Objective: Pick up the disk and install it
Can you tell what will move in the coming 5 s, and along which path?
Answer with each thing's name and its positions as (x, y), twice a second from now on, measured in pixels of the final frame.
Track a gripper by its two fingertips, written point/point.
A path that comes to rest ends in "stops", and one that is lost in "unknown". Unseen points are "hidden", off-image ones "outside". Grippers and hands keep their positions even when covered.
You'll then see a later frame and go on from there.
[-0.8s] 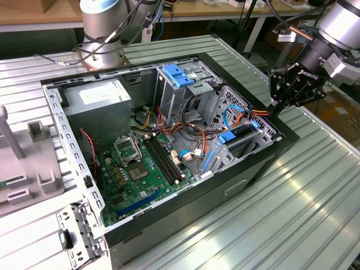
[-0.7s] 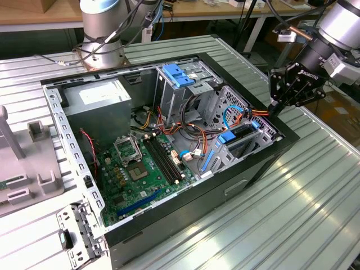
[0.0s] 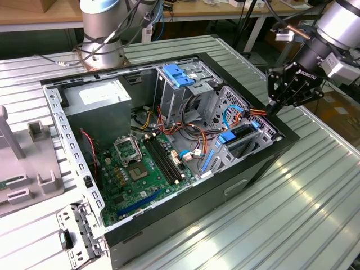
red and orange power cable: (244, 115) (239, 116) (234, 118) (231, 119) (228, 119) stops
gripper: (268, 111)/(271, 112) (263, 112)/(266, 113) (256, 114)/(259, 115) (253, 116)/(256, 117) (251, 117)/(254, 118) (248, 118)/(251, 119) stops

